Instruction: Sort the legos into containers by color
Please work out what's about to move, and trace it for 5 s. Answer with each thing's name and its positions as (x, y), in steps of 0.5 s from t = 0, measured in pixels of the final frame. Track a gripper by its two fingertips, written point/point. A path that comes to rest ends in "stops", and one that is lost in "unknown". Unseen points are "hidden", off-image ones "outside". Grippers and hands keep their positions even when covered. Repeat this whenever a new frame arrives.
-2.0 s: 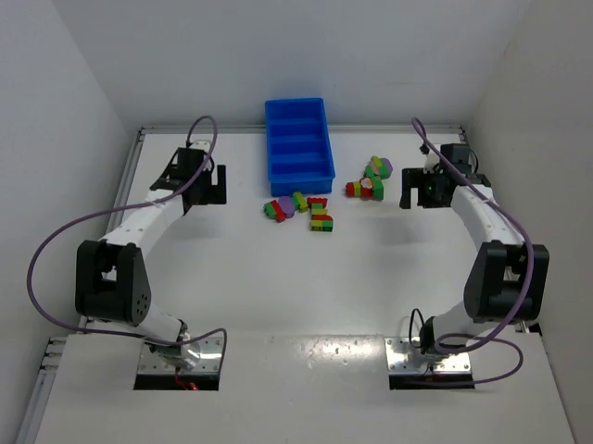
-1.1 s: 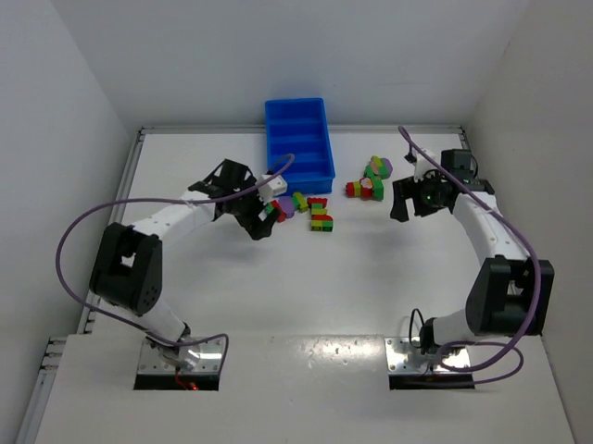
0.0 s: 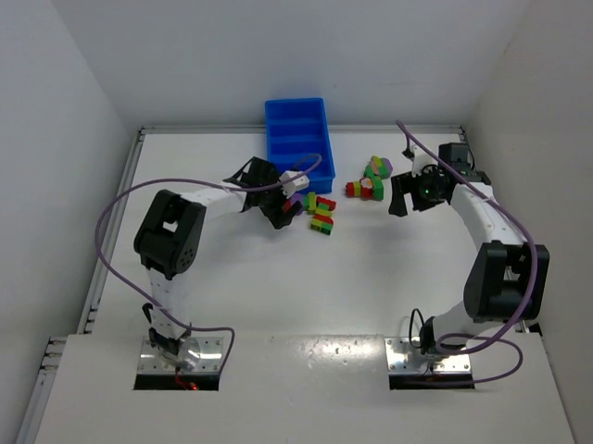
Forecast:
long lime brick: (311, 202) (327, 225) (324, 207) (316, 208) (313, 225) (322, 218) (329, 215) (332, 213) (347, 221) stops
rounded purple brick: (296, 203) hidden (312, 210) hidden hidden hidden hidden hidden (335, 232) stops
small green brick: (306, 203) (321, 229) hidden (313, 205) hidden hidden hidden hidden (343, 227) stops
long red brick: (287, 206) hidden hidden hidden hidden hidden hidden hidden hidden (309, 241) (310, 239)
stepped green brick: hidden hidden (291, 213) (291, 213) hidden hidden hidden hidden hidden (316, 242) (317, 242)
red, lime and green striped brick stack: (323, 216) (332, 218) (332, 217) (333, 218) stops
robot's left gripper: (277, 201)/(290, 223) (306, 217)/(313, 244) (301, 196)/(313, 222) (298, 197)/(310, 221) (292, 219)/(299, 237) (296, 218)/(304, 239) (301, 217)/(310, 239) (304, 214)/(313, 235) (292, 234)/(300, 255) (302, 235)/(307, 244) (308, 200)/(320, 214)
robot's right gripper: (391, 211)/(414, 203) (388, 215)/(409, 205) (388, 215)/(409, 205) (388, 216)/(409, 206) (387, 216)/(408, 207) (346, 212)/(354, 214) (328, 216)/(334, 221) (323, 218)/(326, 220) (346, 226)/(349, 228) (345, 232)/(347, 233) (346, 232)/(349, 232)

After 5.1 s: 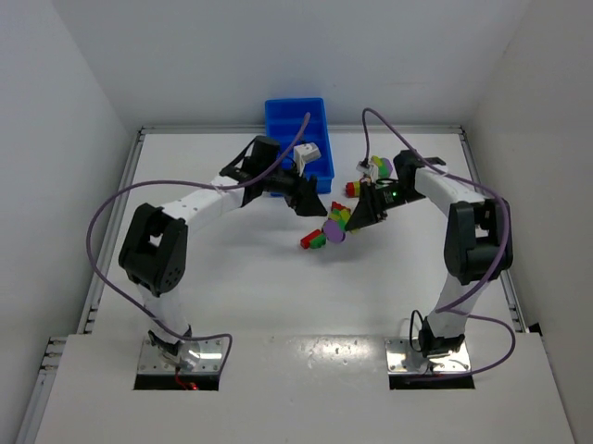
long lime brick: (349, 220) (343, 219) (345, 213) (353, 208) (342, 176) (317, 152) (307, 154) hidden hidden hidden hidden
rounded purple brick: (334, 231) (330, 232) (325, 241) (301, 242) (283, 248) (272, 249) stops
small green brick: (343, 225) (337, 227) (334, 234) (308, 233) (290, 243) (280, 251) stops
robot's left gripper: (319, 200)/(327, 213) (329, 224)/(330, 230) (324, 235)/(324, 238) (298, 230)/(301, 236) (276, 233)/(284, 245) (261, 204)/(274, 215) (255, 193)/(268, 203) (256, 195)/(268, 205) (256, 194)/(269, 204) (253, 190)/(266, 200) (249, 187)/(262, 196)
robot's right gripper: (346, 229)/(348, 229) (341, 228)/(343, 227) (344, 221)/(346, 220) (354, 225)/(357, 224) (337, 150)/(343, 147) (312, 153)/(318, 152) (304, 165)/(310, 163) (302, 168)/(320, 163) (319, 127)/(341, 125) (322, 146)/(338, 144) (315, 145)/(317, 144)

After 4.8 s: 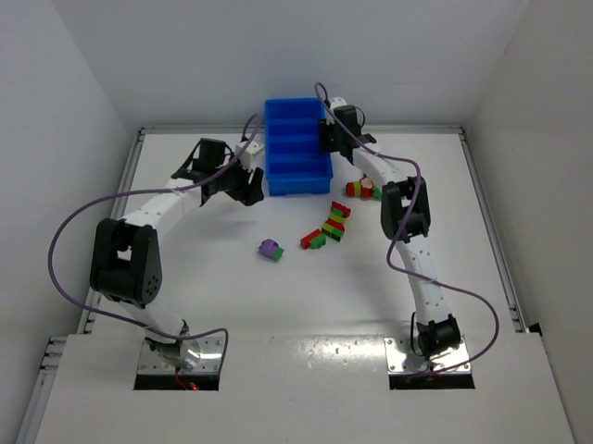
blue divided tray: (297, 146) (285, 169) (260, 195) stops
long lime brick: hidden (313, 196) (301, 206) stops
rounded purple brick: (269, 249) (269, 249) (269, 249) (269, 249) (269, 249) (279, 251) (283, 249) (288, 248) hidden hidden hidden
small green brick: (277, 253) (277, 253) (277, 253) (277, 253) (277, 253) (284, 256) (286, 256) (289, 260) (287, 270) (285, 273) (284, 277)
robot's left gripper: (250, 187)/(263, 197) (246, 187)/(259, 196) (238, 190)/(251, 198) (240, 197)/(251, 209) (255, 239)/(254, 257) (269, 241)/(266, 258) (271, 231)/(268, 250) (290, 230)/(280, 249) (286, 254)/(272, 270) (287, 252)/(271, 266) (283, 260)/(269, 269)
robot's right gripper: (320, 145)/(329, 143) (300, 150)/(302, 148) (268, 166)/(270, 158) (271, 162)/(280, 148) (353, 121)/(365, 116) (369, 149)/(380, 147) (371, 149)/(380, 148) (369, 154)/(378, 154) (368, 158)/(377, 157) (368, 160)/(376, 159) (368, 163)/(376, 162)

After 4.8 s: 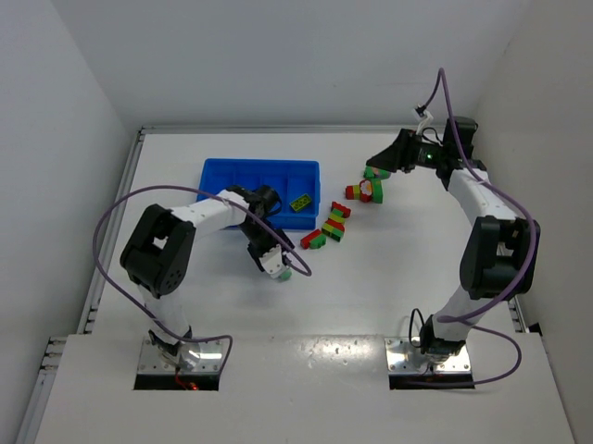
rounded purple brick: hidden hidden hidden (311, 207) (310, 194) (312, 188) (309, 193) (256, 176) (192, 162) (168, 165) (177, 169)
small green brick: (284, 275) (283, 281) (282, 284) (309, 231) (321, 191) (323, 184) (324, 185) (307, 170) (254, 163) (216, 174) (215, 188)
robot's left gripper: (287, 253)/(272, 264) (281, 267)/(269, 274) (280, 273)/(271, 279) (300, 222)/(299, 234) (308, 187)/(311, 196) (313, 187)/(314, 195) (312, 189)/(314, 196) (250, 182)/(257, 188) (172, 158)/(184, 160) (155, 165)/(168, 167) (162, 168)/(175, 170)
robot's right gripper: (368, 162)/(375, 161) (369, 164)/(376, 164) (368, 168)/(375, 168) (349, 179)/(351, 181) (332, 187)/(331, 184) (326, 192)/(323, 183) (320, 193)/(318, 188) (321, 181)/(322, 175) (239, 155)/(242, 152) (204, 183)/(208, 180) (205, 188)/(220, 177)

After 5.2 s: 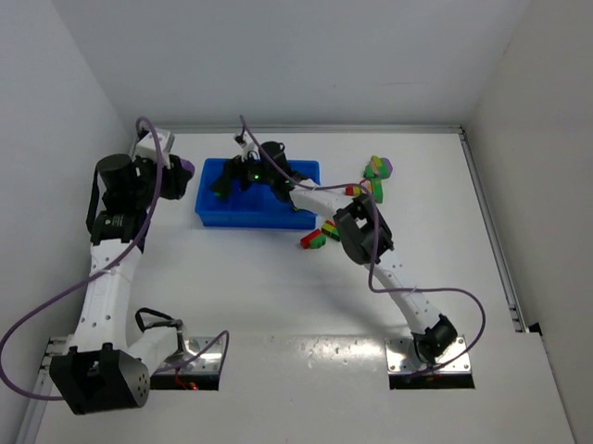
rounded purple brick: (185, 170) (258, 179) hidden hidden hidden hidden (287, 185) stops
long red brick: (310, 239) (310, 239) (310, 239) (310, 239) (310, 239) (310, 239) (310, 239) (310, 239) (314, 236) (313, 234) (315, 208)
stepped green brick: (318, 241) (318, 241) (318, 241) (318, 241) (318, 241) (318, 241) (318, 241) (318, 241) (319, 241) (318, 240) (320, 213)
robot's left gripper: (179, 169)/(190, 172) (250, 178)/(259, 183) (273, 168)/(281, 172) (279, 178)/(286, 182) (284, 179)/(295, 182) (279, 170)/(299, 177) (269, 170)/(283, 189) (294, 247)/(301, 267) (304, 235)/(312, 253) (308, 235)/(311, 242) (307, 215)/(310, 222)
robot's right gripper: (212, 186)/(227, 175) (308, 114)/(331, 108) (340, 163)/(363, 156) (343, 188)/(360, 174) (346, 196)/(363, 180) (349, 221)/(364, 203) (343, 221)/(355, 203) (353, 209)/(372, 193) (365, 208)/(386, 193) (367, 209)/(387, 195) (344, 212)/(351, 213)

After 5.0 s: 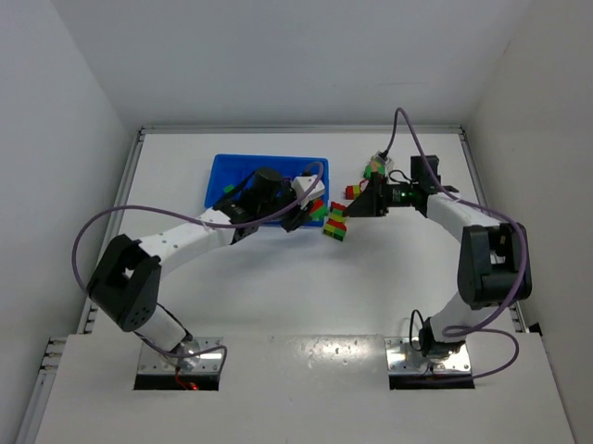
long red brick: (315, 207) (324, 207) (327, 198) (328, 199) (329, 200) hidden hidden hidden hidden (254, 193) (253, 193)
stepped green brick: (320, 212) (329, 214) (332, 204) (332, 203) (333, 206) (342, 226) (340, 212) (296, 196) (252, 180) (224, 180) (228, 194)
robot's left gripper: (308, 212)/(312, 219) (317, 212)/(321, 219) (319, 202)/(323, 209) (320, 203)/(324, 211) (319, 203)/(323, 210) (285, 157)/(292, 162) (252, 165)/(259, 167) (247, 170)/(270, 175) (181, 110)/(213, 107) (134, 138)/(168, 131) (158, 146)/(192, 144)
robot's right gripper: (343, 212)/(349, 214) (332, 205)/(335, 207) (331, 218)/(332, 218) (330, 211)/(332, 210) (332, 212)/(332, 211) (342, 231)/(343, 230) (341, 217)/(342, 214) (331, 198)/(332, 196) (269, 166)/(272, 163) (218, 186)/(224, 182) (220, 187)/(233, 178)

